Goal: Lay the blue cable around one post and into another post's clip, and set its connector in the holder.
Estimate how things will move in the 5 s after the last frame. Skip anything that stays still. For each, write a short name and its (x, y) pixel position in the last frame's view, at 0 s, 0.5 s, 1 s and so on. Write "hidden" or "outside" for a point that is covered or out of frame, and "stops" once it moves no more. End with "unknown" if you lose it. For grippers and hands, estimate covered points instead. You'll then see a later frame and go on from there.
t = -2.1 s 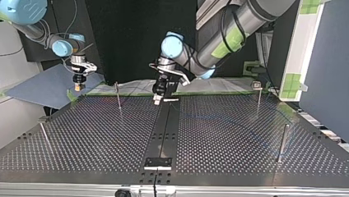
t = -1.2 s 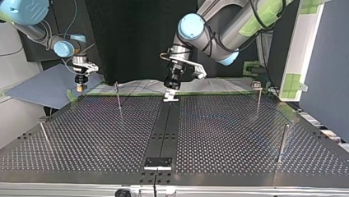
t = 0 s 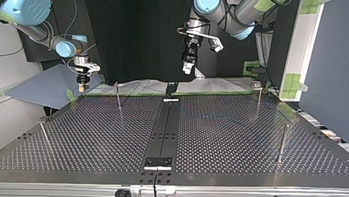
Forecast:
robot's left gripper: (186, 71) (191, 63) (200, 53) (205, 46) stops
robot's right gripper: (84, 88) (85, 88) (85, 88) (87, 88) (87, 89) (81, 91) (81, 95) (87, 99) (87, 102) (76, 106) (61, 112)

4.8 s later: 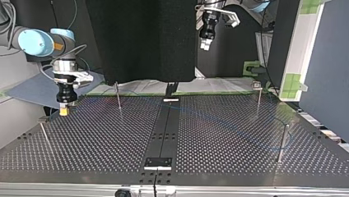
blue cable with connector: (198, 113) (196, 110) (194, 106) stops
robot's right gripper: (68, 110) (57, 111) (52, 108) (46, 106) (44, 111) (46, 113) (46, 113) (45, 112) (44, 113) stops

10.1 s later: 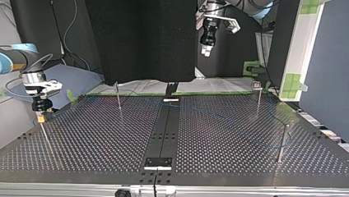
robot's left gripper: (205, 54) (205, 54) (205, 54) (205, 54) (205, 54) (205, 54) (206, 54) (205, 54) (204, 53) (208, 55) (214, 56)
robot's right gripper: (46, 117) (45, 117) (45, 117) (44, 117) (40, 117) (35, 116) (30, 108) (20, 103) (29, 105) (54, 94) (75, 93)

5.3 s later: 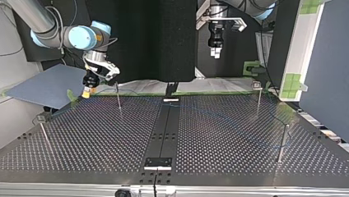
robot's right gripper: (89, 93) (117, 86) (138, 82) (149, 72) (160, 64) (155, 66) (160, 65) stops

